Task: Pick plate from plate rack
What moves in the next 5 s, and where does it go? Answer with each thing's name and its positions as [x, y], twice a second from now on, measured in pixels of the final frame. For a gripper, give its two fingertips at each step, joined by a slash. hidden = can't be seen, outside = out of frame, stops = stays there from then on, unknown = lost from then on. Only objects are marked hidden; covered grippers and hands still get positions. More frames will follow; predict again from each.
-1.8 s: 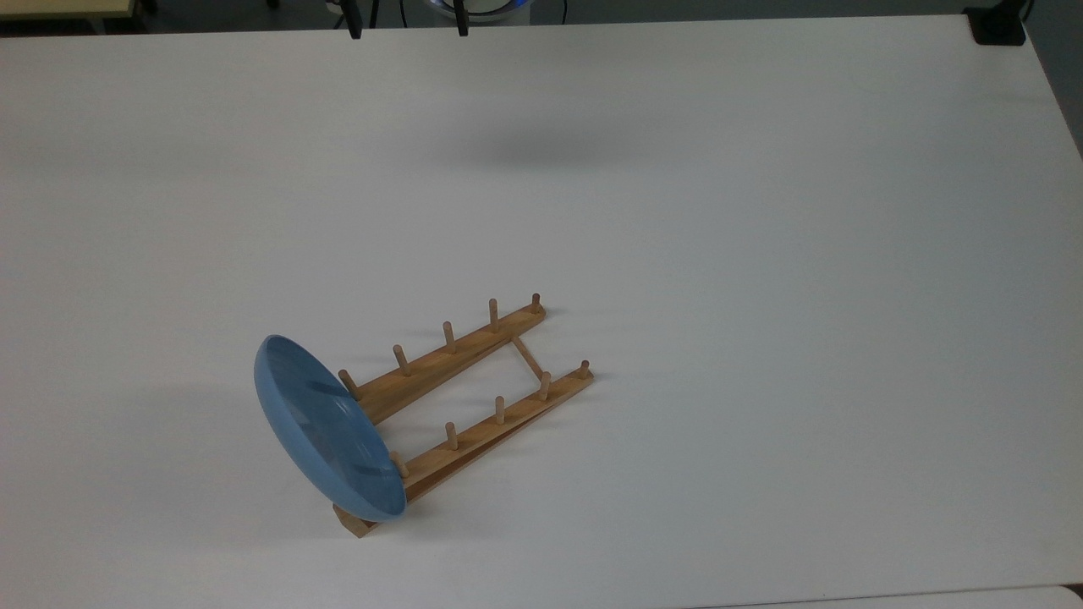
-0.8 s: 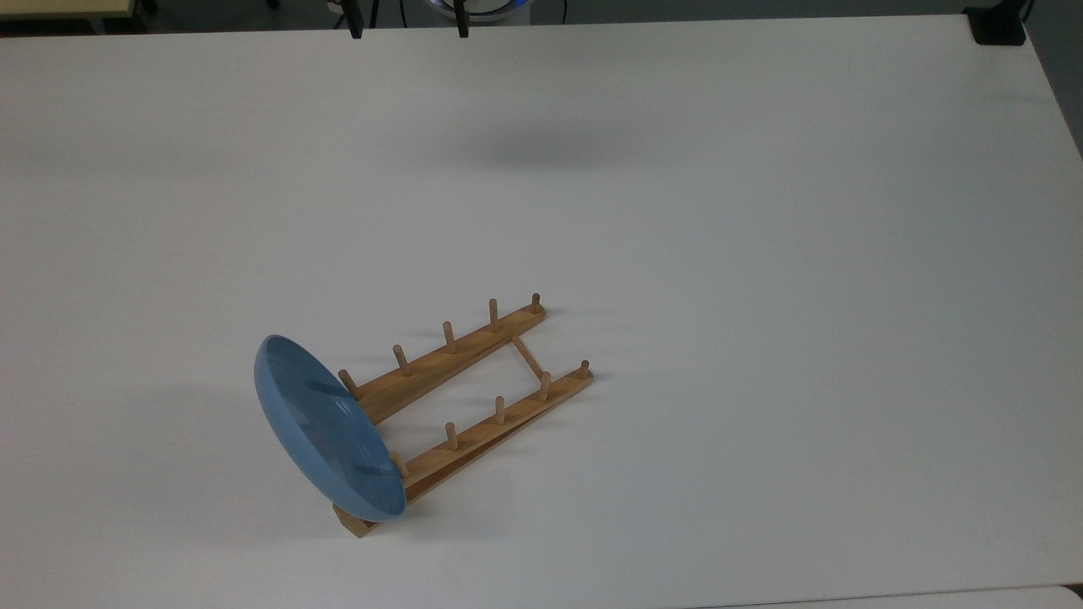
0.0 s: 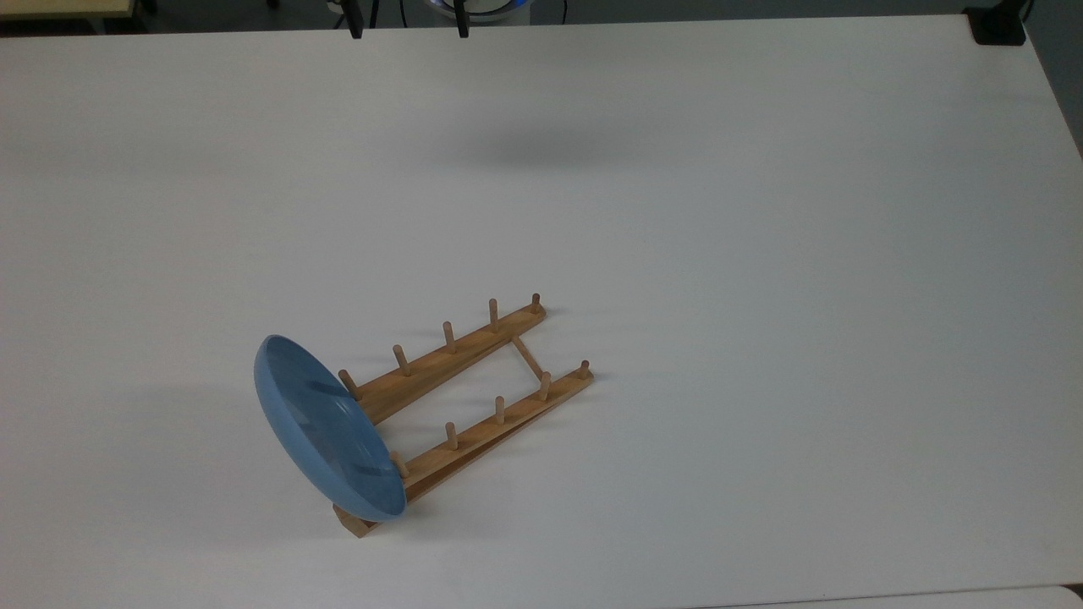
gripper: [364, 36]/[461, 35] [365, 36]/[462, 35] [365, 36]/[462, 35] [364, 38]/[461, 36] [357, 50]/[455, 49] [280, 118]/[382, 126] [206, 230]/[308, 248] [217, 308]/[306, 332] [232, 334]/[299, 353] [240, 356]/[292, 371] [249, 366]/[273, 373]

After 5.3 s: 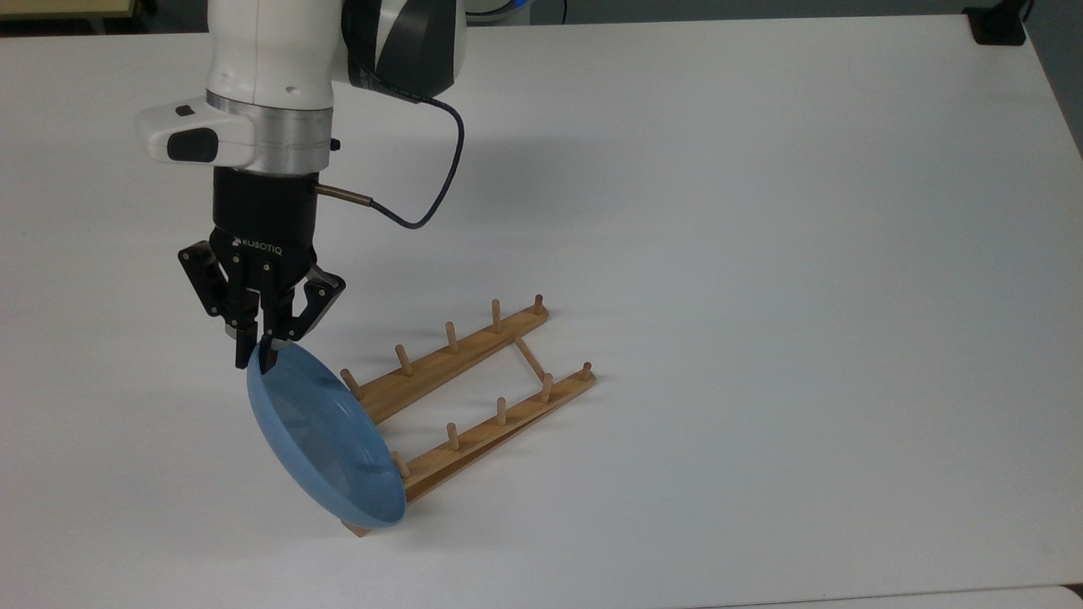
blue plate: [325, 433] [293, 427] [278, 359] [354, 237] [397, 113] [419, 139] [433, 164] [438, 177] [437, 186] stops
gripper: [246, 366]/[263, 371] [219, 352]/[228, 355] [191, 289]/[199, 292] [266, 205]/[274, 206] [317, 124]/[324, 122] [352, 159]/[357, 157] [369, 184]/[374, 182] [369, 200]/[375, 198] [331, 201]/[384, 183] [296, 80]/[374, 60] [343, 1]/[426, 2]

